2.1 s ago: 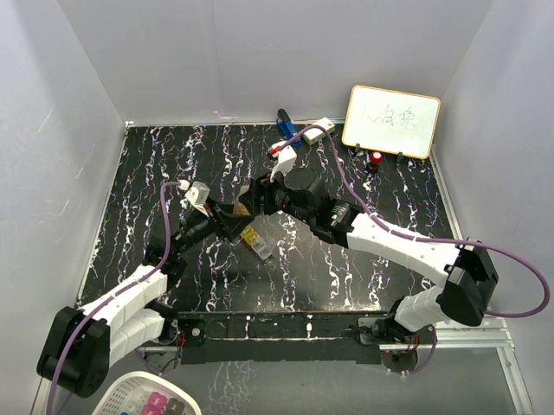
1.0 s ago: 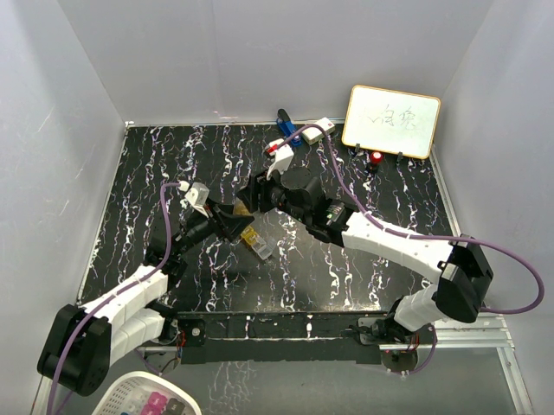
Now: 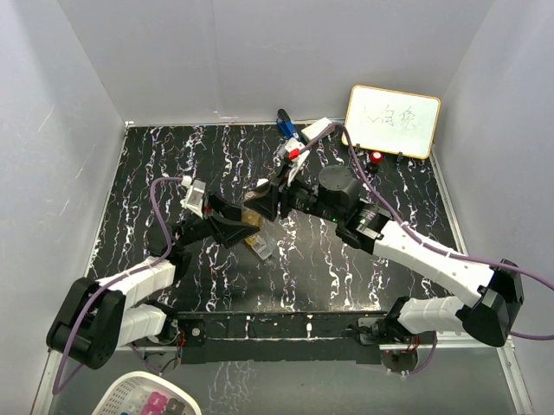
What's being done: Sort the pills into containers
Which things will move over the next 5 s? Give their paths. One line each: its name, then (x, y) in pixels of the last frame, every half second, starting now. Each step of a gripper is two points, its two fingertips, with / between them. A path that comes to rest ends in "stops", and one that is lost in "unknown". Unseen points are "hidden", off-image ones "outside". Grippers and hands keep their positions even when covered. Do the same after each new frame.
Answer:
clear pill bottle with yellow pills: (252, 212) (254, 219) (253, 215) (251, 210) (248, 204) (245, 198) (244, 198) (244, 198) (244, 199) (244, 200) (249, 204)
bottle cap with orange label: (252, 196) (256, 202) (256, 200) (254, 196) (252, 189) (250, 183) (250, 183) (250, 184) (249, 185) (249, 186) (254, 189)
robot's left gripper: (259, 215)/(260, 227) (262, 223)/(260, 235) (261, 225)/(258, 240) (251, 200)/(257, 214) (245, 196)/(254, 207) (247, 198)/(256, 210) (248, 199)/(256, 212) (248, 199)/(256, 212) (248, 199)/(256, 212) (248, 201)/(256, 214) (259, 206)/(262, 220)
robot's right gripper: (245, 200)/(253, 190) (255, 205)/(254, 196) (266, 211)/(264, 185) (245, 197)/(265, 175) (238, 193)/(262, 178) (240, 182)/(262, 171) (239, 182)/(261, 172) (239, 183)/(256, 175) (237, 184)/(256, 176) (238, 187)/(251, 180) (251, 191)/(258, 183)

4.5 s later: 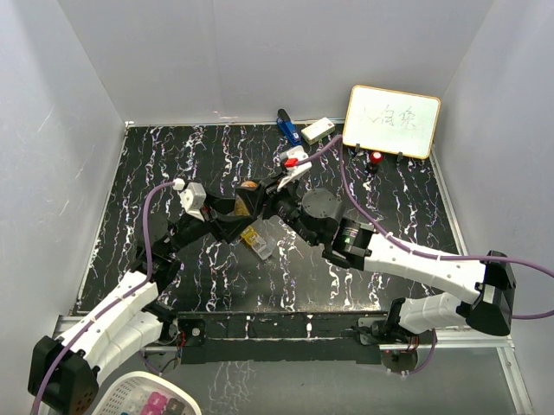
clear pill bottle with yellow pills: (244, 200) (249, 204) (254, 209) (255, 218) (253, 222) (247, 226) (240, 197) (247, 199) (255, 201) stops
bottle cap with orange label: (249, 186) (254, 189) (259, 193) (258, 202) (253, 207) (243, 213) (236, 185) (247, 184) (260, 184) stops
robot's left gripper: (248, 201)/(256, 214) (259, 207)/(262, 221) (263, 214)/(261, 228) (264, 223)/(259, 238) (265, 225)/(260, 238) (259, 225)/(255, 244) (246, 194)/(253, 210) (249, 193)/(261, 206) (257, 197)/(268, 210) stops
robot's right gripper: (238, 187)/(251, 180) (252, 191)/(258, 183) (252, 198)/(251, 187) (255, 212)/(249, 199) (249, 207)/(240, 199) (267, 218)/(252, 190) (262, 177)/(276, 155) (243, 186)/(265, 168) (249, 179)/(272, 164) (250, 185)/(273, 172) (248, 187)/(268, 176)

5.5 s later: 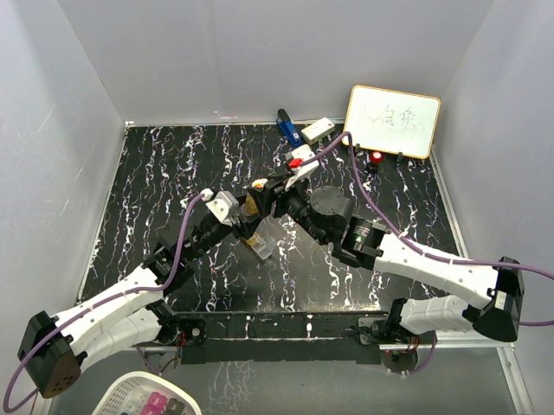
clear pill bottle with yellow pills: (254, 200) (254, 200) (254, 200) (264, 209) (266, 230) (266, 241) (266, 251) (262, 244) (255, 224) (257, 223) (260, 226)
bottle cap with orange label: (260, 184) (260, 185) (260, 185) (269, 195) (266, 216) (272, 209) (278, 201) (281, 197) (281, 198) (274, 205) (267, 214)
robot's left gripper: (255, 195)/(267, 207) (255, 195)/(268, 208) (257, 196)/(269, 209) (269, 207)/(277, 222) (279, 228)/(281, 247) (280, 240)/(277, 260) (278, 257)/(271, 278) (265, 220)/(271, 236) (250, 225)/(261, 236) (254, 224)/(265, 235) (258, 229)/(268, 241)
robot's right gripper: (249, 187)/(266, 177) (249, 187)/(263, 179) (250, 188)/(263, 180) (257, 197)/(269, 187) (255, 222)/(262, 206) (258, 235)/(262, 217) (265, 209)/(273, 193) (281, 188)/(294, 175) (272, 197)/(283, 186) (264, 216)/(274, 204) (257, 219)/(266, 207)

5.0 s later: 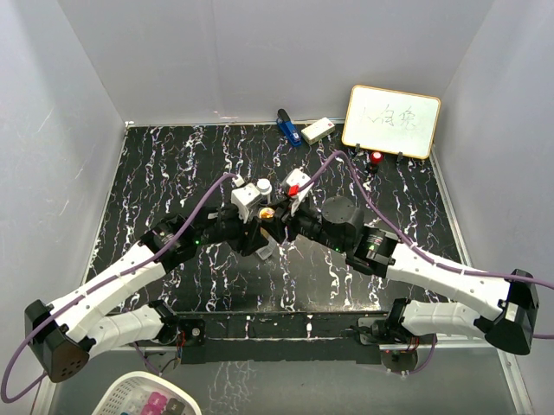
clear pill bottle with yellow pills: (260, 226) (258, 226) (254, 226) (251, 228) (249, 230) (248, 231) (247, 234) (248, 240) (250, 245) (250, 244) (246, 240)
bottle cap with orange label: (267, 214) (269, 211) (269, 209) (269, 209) (275, 205) (287, 197) (296, 192) (298, 191) (301, 193) hidden hidden
robot's left gripper: (258, 229)/(268, 241) (257, 231)/(267, 242) (251, 230)/(261, 241) (248, 231)/(258, 242) (247, 233)/(258, 244) (243, 228)/(255, 238) (236, 237)/(248, 247) (240, 248)/(250, 259) (240, 253)/(250, 263) (243, 250)/(252, 262) (237, 242)/(248, 254)
robot's right gripper: (257, 219)/(266, 207) (260, 213)/(271, 202) (261, 213)/(271, 202) (260, 212)/(271, 202) (261, 212)/(272, 201) (272, 203)/(284, 193) (288, 192)/(302, 186) (289, 192)/(304, 186) (290, 194)/(305, 188) (293, 196)/(308, 190) (288, 222)/(300, 215)

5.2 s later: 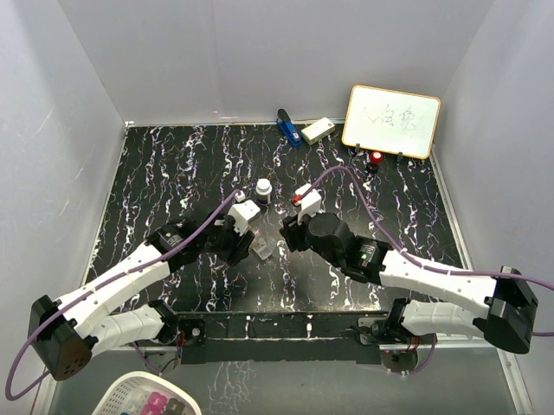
clear pill bottle with yellow pills: (245, 239) (236, 230) (227, 222) (223, 221) (219, 220) (221, 220) (223, 221) (225, 221) (228, 219) (235, 216) (241, 214)
yellow and clear pill organizer: (255, 241) (255, 241) (255, 241) hidden hidden hidden hidden hidden hidden hidden (278, 218)
robot's left gripper: (236, 242)/(247, 254) (225, 232)/(237, 242) (219, 226)/(233, 235) (213, 226)/(228, 235) (210, 224)/(225, 232) (213, 226)/(227, 234) (214, 226)/(228, 235) (216, 226)/(230, 234) (219, 225)/(233, 234) (225, 223)/(239, 232) (234, 221)/(247, 230)
robot's right gripper: (281, 230)/(293, 222) (264, 257)/(272, 248) (243, 260)/(251, 250) (238, 268)/(246, 259) (234, 266)/(242, 257) (237, 259)/(245, 251) (243, 246)/(252, 238) (246, 238)/(255, 232) (252, 230)/(262, 224) (250, 220)/(261, 215) (272, 178)/(284, 174)

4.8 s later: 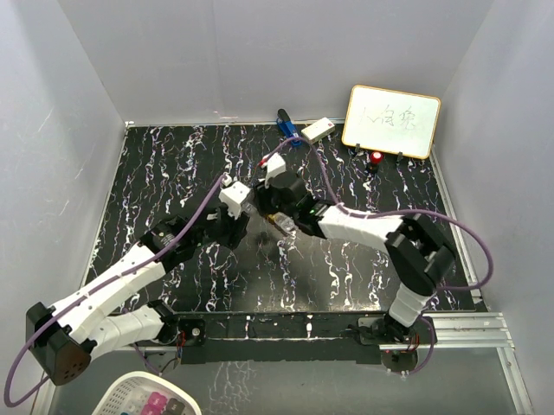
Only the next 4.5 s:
clear pill bottle with yellow pills: (241, 214) hidden hidden hidden hidden (269, 230) stops
robot's left gripper: (232, 221)/(245, 231) (243, 223)/(255, 232) (254, 231)/(265, 240) (259, 237)/(270, 246) (261, 232)/(272, 241) (264, 229)/(274, 239) stops
robot's right gripper: (255, 199)/(266, 193) (303, 169)/(315, 167) (312, 175)/(325, 173) (316, 176)/(329, 175) (317, 178)/(330, 177) (318, 178)/(331, 177) (319, 179)/(332, 178) (320, 179)/(333, 178) (318, 183)/(330, 182) (310, 195)/(322, 194)

